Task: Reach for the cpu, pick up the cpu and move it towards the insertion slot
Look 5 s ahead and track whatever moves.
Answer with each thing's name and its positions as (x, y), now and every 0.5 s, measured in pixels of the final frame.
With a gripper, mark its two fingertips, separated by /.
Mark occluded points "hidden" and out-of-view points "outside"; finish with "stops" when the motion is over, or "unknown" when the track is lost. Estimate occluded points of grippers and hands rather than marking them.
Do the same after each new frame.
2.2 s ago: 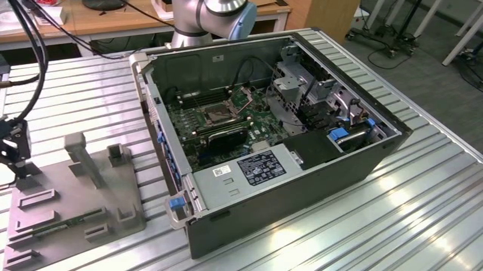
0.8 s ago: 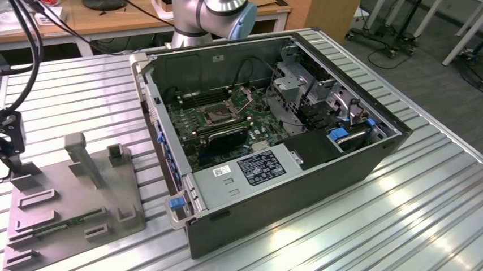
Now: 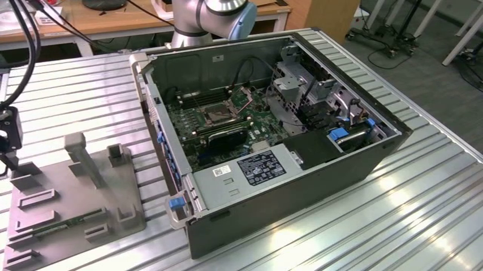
gripper: (95, 175)/(65, 179) (94, 173)/(64, 177) (93, 171)/(63, 175) (93, 171)/(63, 174) (93, 171)/(63, 174) (93, 170)/(62, 174) (92, 169)/(61, 172) (91, 166)/(60, 170) (89, 163)/(57, 167) (87, 160)/(55, 164) (86, 157)/(53, 161)

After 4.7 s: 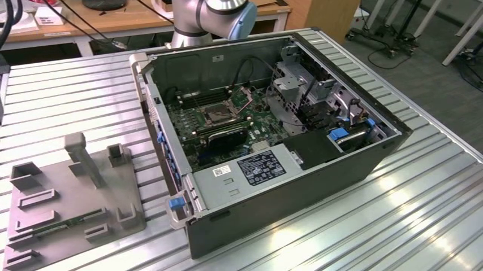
gripper: (87, 159)/(55, 162) (85, 156)/(53, 160) (84, 153)/(51, 157) (82, 150)/(49, 154) (81, 147)/(46, 150) (79, 144)/(44, 147) (77, 140)/(42, 143) stops

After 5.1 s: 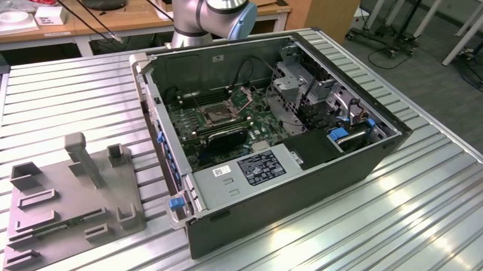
gripper: (75, 136)/(39, 139) (73, 133)/(36, 136) (71, 128)/(33, 131) (69, 124)/(30, 127) (67, 121)/(28, 124) (67, 121)/(28, 124) (69, 121)/(30, 124) (69, 121)/(30, 123) (72, 120)/(33, 123) (79, 119)/(41, 122) (85, 119)/(47, 121)

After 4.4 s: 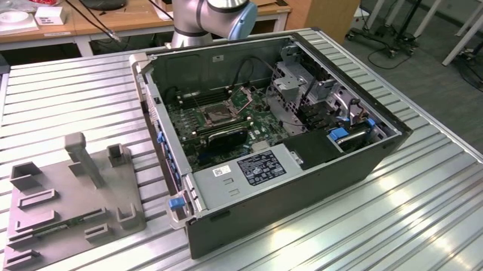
gripper: (78, 119)/(40, 122) (84, 119)/(46, 121) (88, 118)/(51, 121) (92, 118)/(55, 121) (97, 118)/(60, 120) (101, 117)/(65, 120) (106, 117)/(69, 119) (110, 116)/(74, 119) (114, 116)/(79, 118) (119, 116)/(83, 118) (122, 115)/(87, 118)

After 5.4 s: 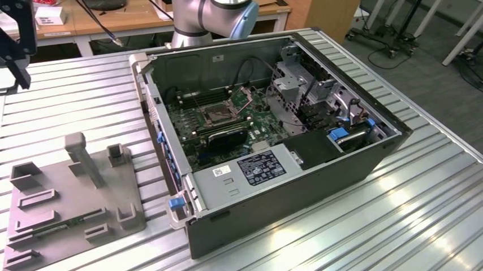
silver square cpu: (0, 81) (1, 81) (4, 80) (8, 80) (9, 80) (11, 80) (14, 79) (18, 79) (22, 78) (26, 78) (29, 77)
gripper: (125, 115)/(90, 117) (129, 115)/(94, 117) (132, 114)/(98, 117) (135, 114)/(100, 116) (135, 114)/(100, 116) (137, 114)/(102, 116) (140, 114)/(106, 116) (143, 113)/(109, 116) (146, 113)/(112, 115) (149, 113)/(115, 115) (151, 113)/(118, 115)

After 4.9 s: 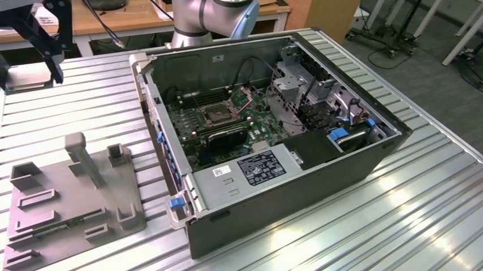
silver square cpu: (29, 78) (32, 77) (36, 77) (40, 76) (44, 76) (48, 75) (52, 74) (56, 73) (60, 73) (63, 73) (67, 72)
gripper: (150, 113)/(117, 115) (153, 112)/(120, 115) (156, 112)/(122, 114) (158, 112)/(125, 114) (161, 112)/(129, 114) (164, 111)/(132, 113) (167, 111)/(135, 113) (170, 111)/(138, 113) (173, 110)/(140, 113) (175, 110)/(143, 112) (177, 110)/(145, 112)

